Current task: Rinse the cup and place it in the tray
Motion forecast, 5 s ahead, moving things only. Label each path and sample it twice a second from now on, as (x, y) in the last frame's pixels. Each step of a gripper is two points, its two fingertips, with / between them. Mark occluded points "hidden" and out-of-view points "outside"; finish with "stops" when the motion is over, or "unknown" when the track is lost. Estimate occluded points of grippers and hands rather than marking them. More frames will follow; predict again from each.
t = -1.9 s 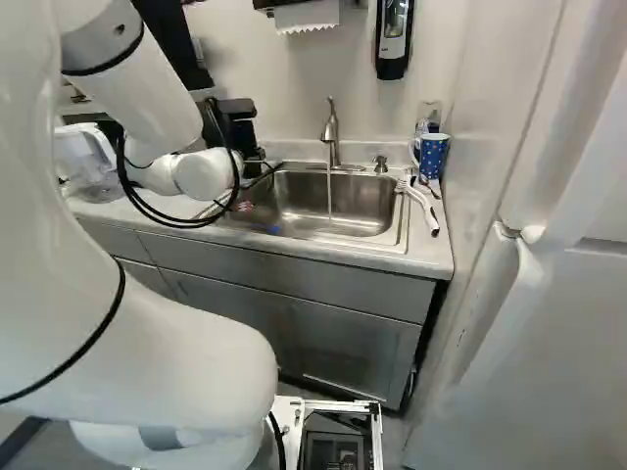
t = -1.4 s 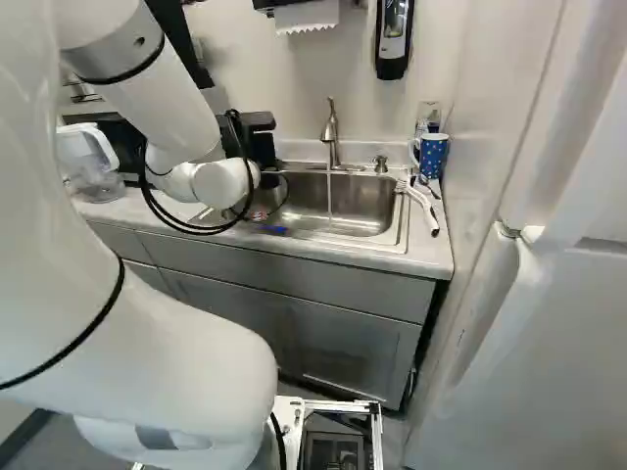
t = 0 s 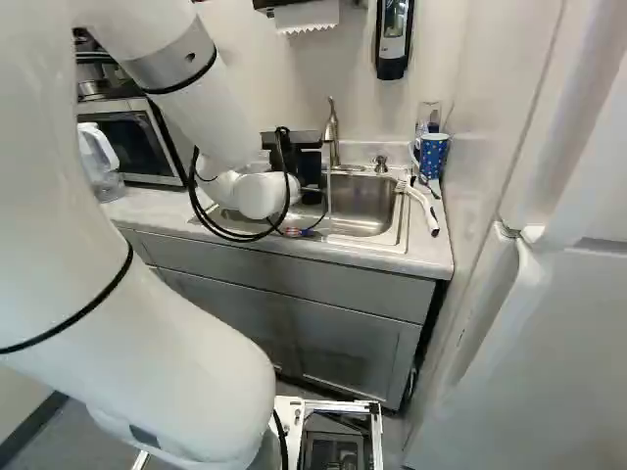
dark blue cup: (310, 177) (324, 177) stops
black robot gripper: (297, 178)/(322, 178) (311, 179)/(336, 179) stops

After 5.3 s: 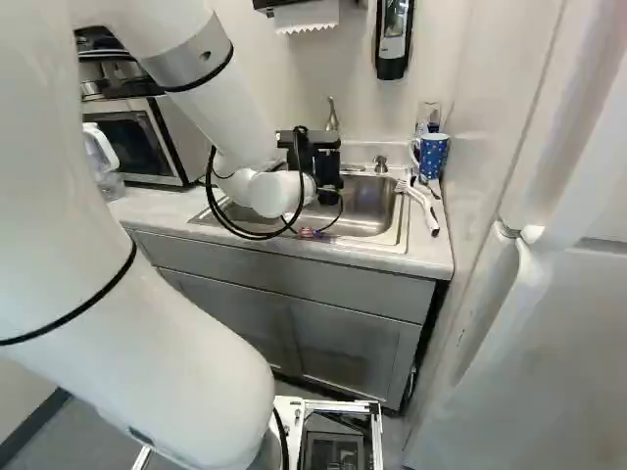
dark blue cup: (327, 177) (327, 177) (327, 177) (325, 177) (316, 177) (301, 175) (285, 169) (273, 160) (267, 153) stops
black robot gripper: (313, 179)/(339, 179) (313, 179)/(339, 179) (313, 179)/(339, 179) (312, 179)/(338, 179) (303, 179)/(329, 179) (288, 177)/(314, 177) (272, 171)/(298, 171) (261, 163)/(287, 163) (256, 156)/(281, 156) (254, 152)/(279, 155) (255, 148)/(278, 157)

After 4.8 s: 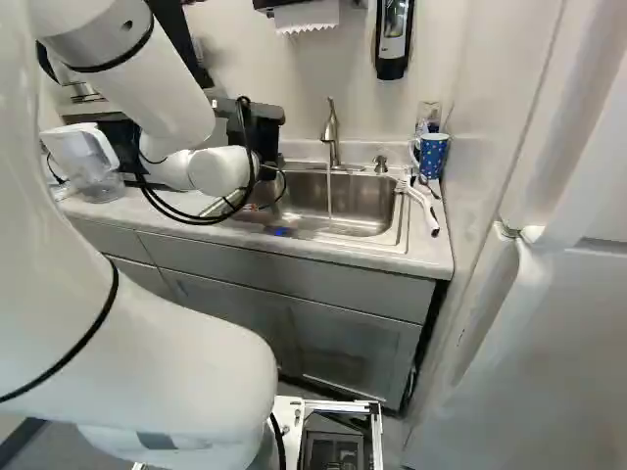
dark blue cup: (266, 150) (268, 150) (269, 152) (271, 154) (272, 156) stops
black robot gripper: (254, 150)/(279, 156) (256, 146)/(277, 160) (259, 143)/(275, 164) (262, 143)/(274, 166) (265, 144)/(272, 169) (269, 145)/(271, 171) (272, 147)/(269, 172) (276, 149)/(268, 173) (277, 150)/(267, 173) (276, 149)/(268, 173) (272, 146)/(270, 172)

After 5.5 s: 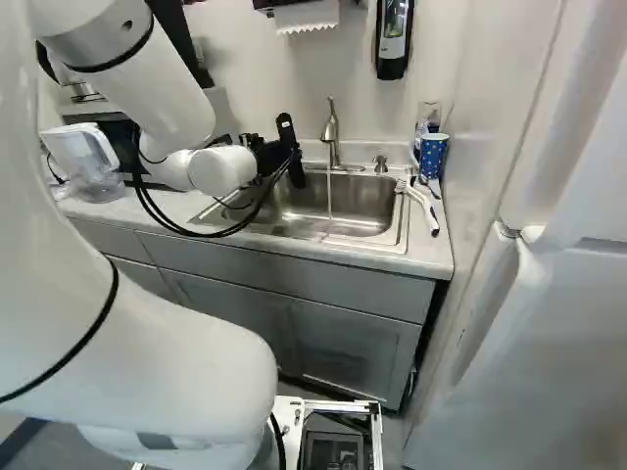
dark blue cup: (273, 157) (272, 155) (271, 153) (269, 151) (268, 150) (266, 150) (265, 151) (263, 149) (256, 147) (248, 144) (245, 148)
black robot gripper: (267, 144)/(271, 170) (264, 143)/(273, 168) (260, 143)/(276, 165) (258, 144)/(277, 162) (255, 147)/(278, 158) (254, 151)/(279, 155) (254, 154)/(279, 154) (251, 152)/(276, 151) (244, 149)/(268, 148) (236, 147)/(260, 146) (233, 150)/(258, 149)

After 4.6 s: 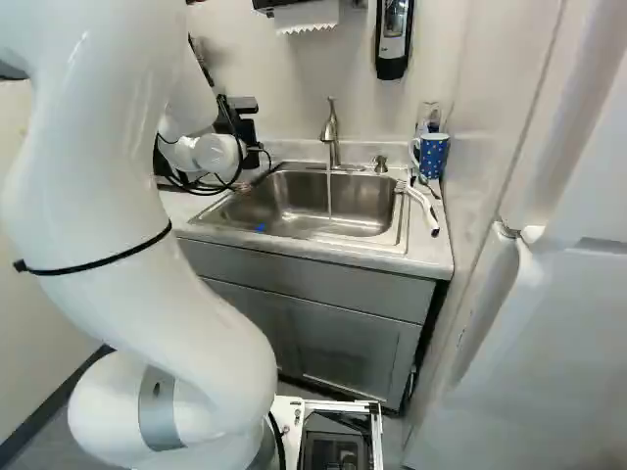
dark blue cup: (246, 144) (245, 149) (243, 154) stops
black robot gripper: (234, 147)/(259, 146) (233, 151)/(257, 149) (232, 155)/(256, 153) (228, 155)/(258, 153) (224, 154)/(261, 151) (219, 152)/(265, 149) (218, 141)/(263, 139) (217, 134)/(262, 132) (216, 124)/(261, 122) (222, 113)/(267, 111) (235, 104)/(280, 103)

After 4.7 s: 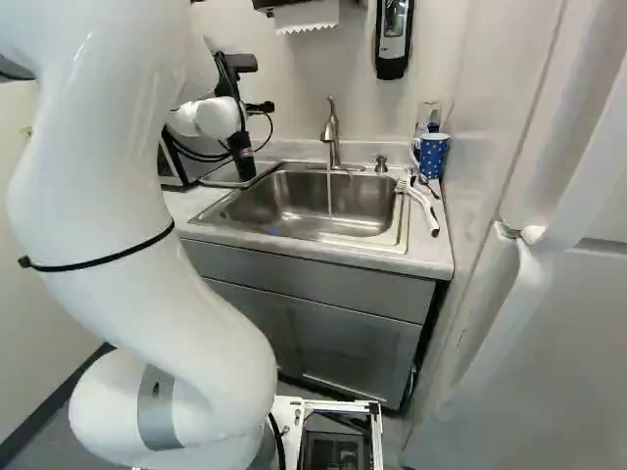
black robot gripper: (226, 109)/(271, 107) (240, 101)/(285, 100) (254, 95)/(299, 94) (268, 86)/(313, 85) (281, 80)/(326, 80) (286, 84)/(331, 85) (288, 88)/(331, 89) (288, 91)/(331, 93) (288, 92)/(333, 95) (292, 96)/(339, 99) (300, 105)/(350, 108)

